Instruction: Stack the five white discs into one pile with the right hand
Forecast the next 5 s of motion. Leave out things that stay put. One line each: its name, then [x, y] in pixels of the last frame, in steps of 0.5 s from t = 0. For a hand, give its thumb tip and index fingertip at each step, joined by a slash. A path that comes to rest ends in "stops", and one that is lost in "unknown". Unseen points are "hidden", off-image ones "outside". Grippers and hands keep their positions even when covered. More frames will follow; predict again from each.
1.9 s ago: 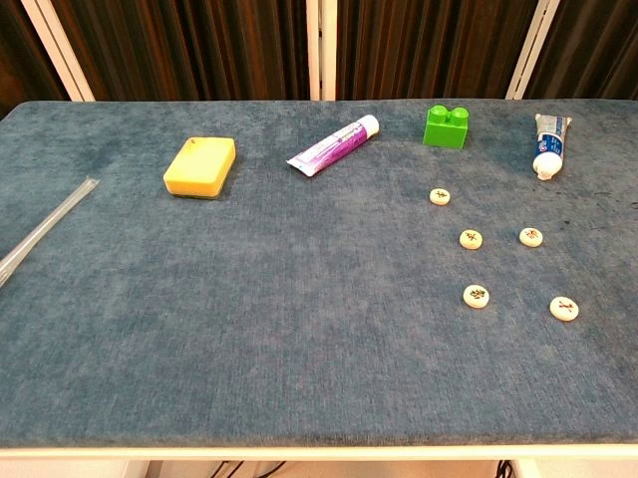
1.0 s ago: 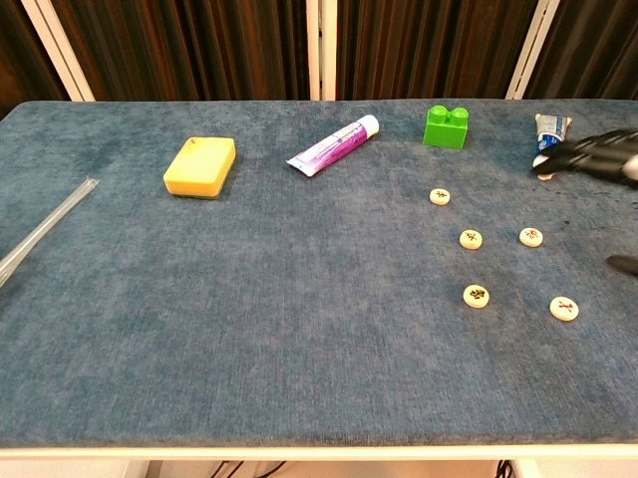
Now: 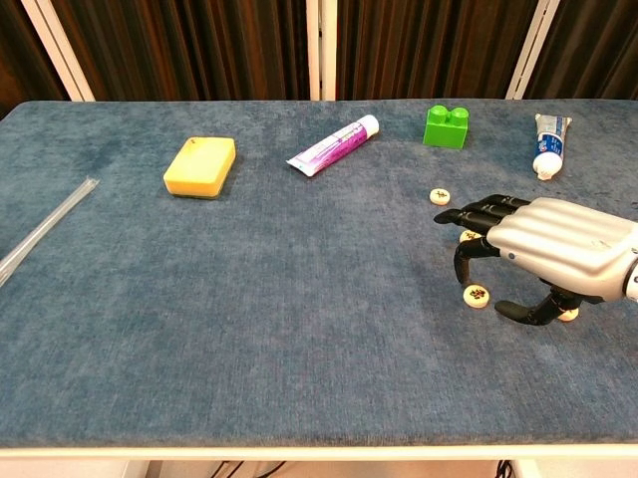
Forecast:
white disc with black character: [477, 296] [477, 296] [477, 290] [477, 247] [478, 229] [477, 234] stops
right robot hand: [497, 306]/[464, 282] [488, 308]/[462, 288] [485, 301]/[465, 286] [485, 258]/[465, 243] [485, 239]/[468, 223] [483, 244]/[466, 230] [481, 245]/[464, 230] [482, 242]/[451, 216] [499, 243]/[468, 217] [504, 247]/[475, 222] [497, 213]/[470, 189]

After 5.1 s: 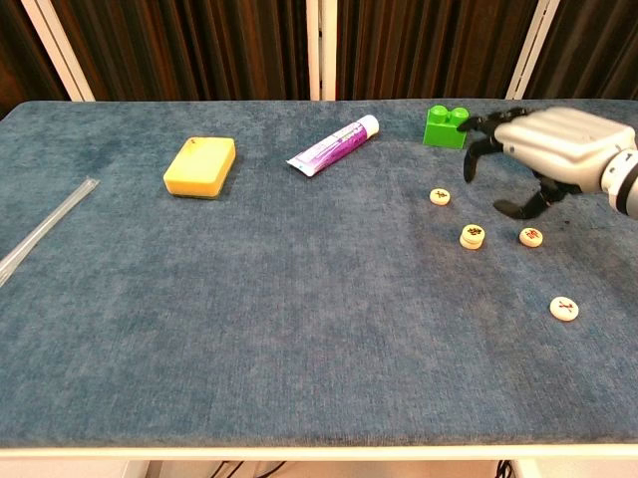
white disc with black character: [440, 197] [440, 197] [440, 197] [440, 196] [442, 193] [470, 179] [488, 224] [477, 225] stops
right robot hand: [495, 204]/[469, 180] [466, 190]/[444, 164] [450, 200]/[432, 177] [447, 205]/[432, 184] [447, 203]/[436, 185] [477, 188]/[461, 170] [498, 233]/[480, 217] [485, 234]/[469, 219] [484, 237]/[465, 220] [490, 236]/[463, 215] [510, 237]/[480, 212]

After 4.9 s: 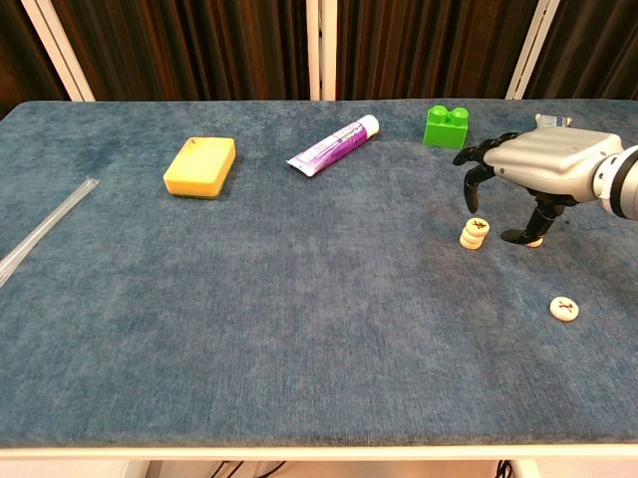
white disc with red character: [530, 237] [530, 237] [530, 237] [530, 236] [525, 224] [501, 219] [485, 219] [481, 220] stops
right robot hand: [503, 236]/[473, 211] [538, 240]/[508, 213] [541, 250]/[514, 223] [538, 246]/[522, 228] [532, 234]/[518, 216] [509, 229]/[493, 210] [493, 229]/[477, 210] [490, 229]/[474, 211] [490, 231]/[472, 213] [492, 225]/[469, 204] [559, 262]/[526, 231]

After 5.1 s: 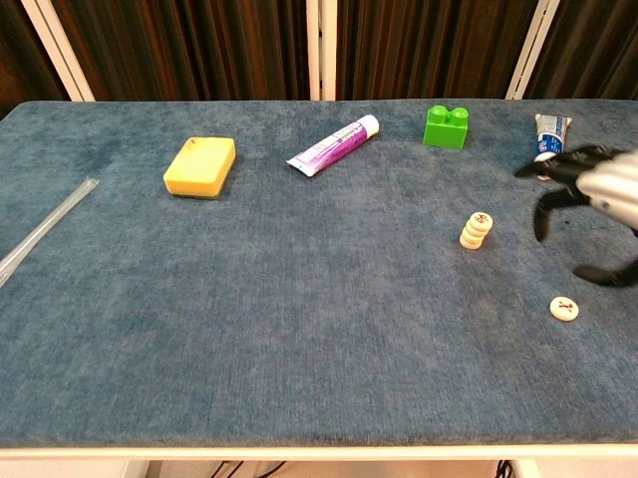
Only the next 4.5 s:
white disc with red character: [564, 309] [564, 309] [564, 309] [567, 310] [546, 252] [494, 204] [480, 211] [485, 214] stops
right robot hand: [575, 271]/[540, 239] [579, 311]/[542, 274] [576, 326]/[543, 292] [574, 325]/[556, 301] [553, 267]/[534, 242] [500, 216]/[484, 196] [485, 222]/[471, 203] [491, 225]/[475, 206] [491, 225]/[473, 205] [512, 223]/[487, 198]

